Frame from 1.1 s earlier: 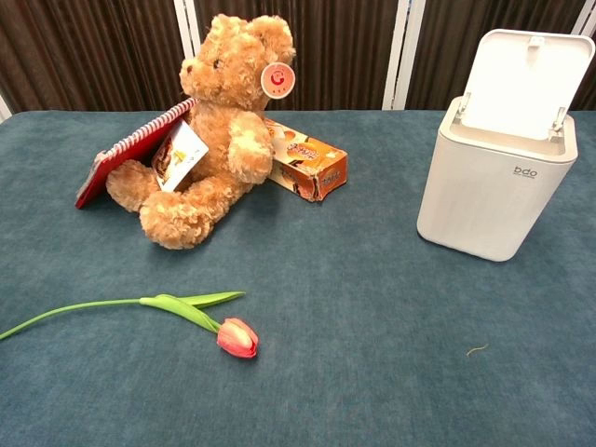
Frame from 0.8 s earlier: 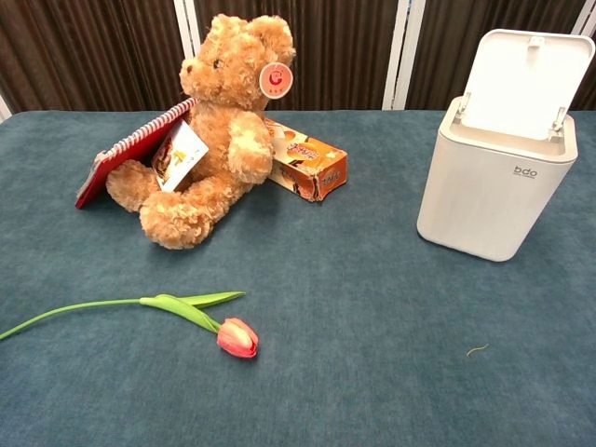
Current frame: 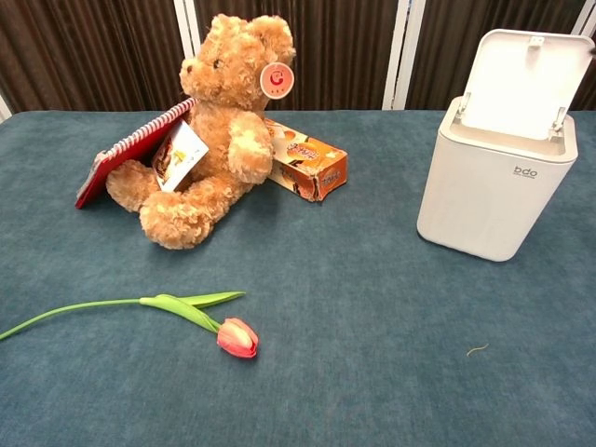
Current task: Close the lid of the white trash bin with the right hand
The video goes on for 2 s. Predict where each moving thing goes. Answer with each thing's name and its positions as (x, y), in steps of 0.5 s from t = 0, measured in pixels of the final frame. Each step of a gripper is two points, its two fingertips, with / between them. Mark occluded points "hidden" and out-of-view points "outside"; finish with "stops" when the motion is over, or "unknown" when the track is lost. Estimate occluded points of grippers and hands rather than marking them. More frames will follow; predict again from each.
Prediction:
white trash bin lid: (525, 83) (525, 83) (525, 87) (513, 119) (510, 126)
right gripper: (585, 6)/(590, 51) (548, 23)/(565, 72) (547, 38)/(573, 92) (530, 120)/(572, 164) (536, 87)/(586, 155)

